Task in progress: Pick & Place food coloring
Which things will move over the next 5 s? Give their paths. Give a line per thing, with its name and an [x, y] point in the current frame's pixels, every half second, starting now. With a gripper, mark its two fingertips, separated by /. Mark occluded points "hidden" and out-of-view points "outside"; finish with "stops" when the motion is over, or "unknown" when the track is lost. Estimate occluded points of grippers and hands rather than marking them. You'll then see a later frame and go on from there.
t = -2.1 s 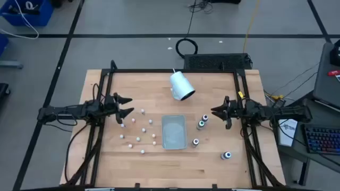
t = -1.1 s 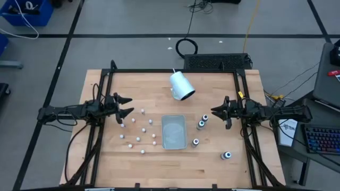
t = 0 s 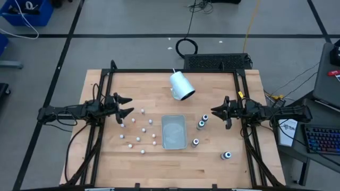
robot's left gripper: [133, 100]/[135, 109] [133, 100]/[135, 109] [133, 100]/[135, 109] [133, 99]/[135, 108] [132, 97]/[135, 106] [132, 97]/[135, 105] [134, 97]/[138, 106] [142, 100]/[147, 108] [138, 105]/[144, 113] stops
robot's right gripper: [210, 114]/[210, 111] [210, 114]/[210, 111] [210, 114]/[210, 111] [210, 114]/[210, 111] [210, 114]/[210, 111] [210, 114]/[210, 111] [210, 109]/[211, 107] [212, 106]/[212, 104] stops

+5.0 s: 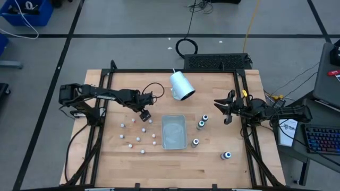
robot's left gripper: [140, 107]/[146, 114] [142, 106]/[147, 114] [142, 107]/[146, 114] [142, 109]/[145, 113] [142, 109]/[144, 111] [146, 108]/[147, 110] [161, 113]/[161, 115] [175, 123]/[175, 125] [181, 121]/[181, 123] [183, 124]/[183, 126] [184, 124]/[184, 126]

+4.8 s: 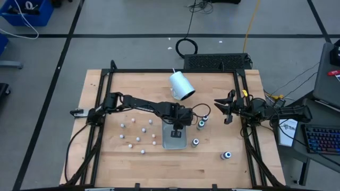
robot's left gripper: [183, 124]/[183, 126] [183, 123]/[183, 128] [183, 121]/[182, 128] [157, 110]/[158, 118] [150, 117]/[152, 124] stops

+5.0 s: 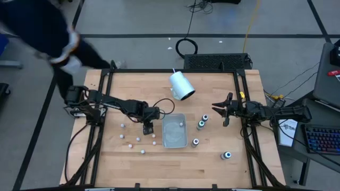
robot's left gripper: [151, 119]/[152, 125] [151, 122]/[151, 123] [155, 116]/[155, 118] [172, 116]/[171, 118] [178, 121]/[178, 123] [178, 119]/[177, 121] [178, 121]/[177, 123] [178, 119]/[176, 126] [169, 114]/[168, 120] [144, 112]/[145, 116] [134, 112]/[136, 116]

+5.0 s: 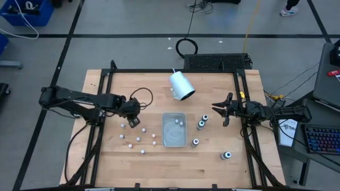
robot's left gripper: [134, 112]/[136, 116] [131, 118]/[135, 125] [133, 116]/[136, 123] [133, 117]/[136, 123] [133, 117]/[136, 123] [133, 117]/[136, 123] [133, 117]/[135, 123] [133, 119]/[134, 121] [138, 118]/[139, 120] [161, 114]/[161, 116] [170, 121]/[170, 123]

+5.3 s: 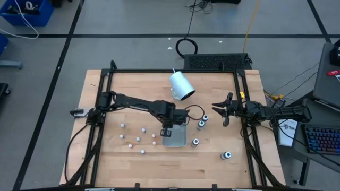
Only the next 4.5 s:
robot's left gripper: [170, 122]/[169, 124] [169, 121]/[169, 123] [168, 119]/[168, 126] [171, 115]/[170, 125] [135, 115]/[140, 123] [121, 118]/[129, 122] [118, 124]/[126, 127] stops

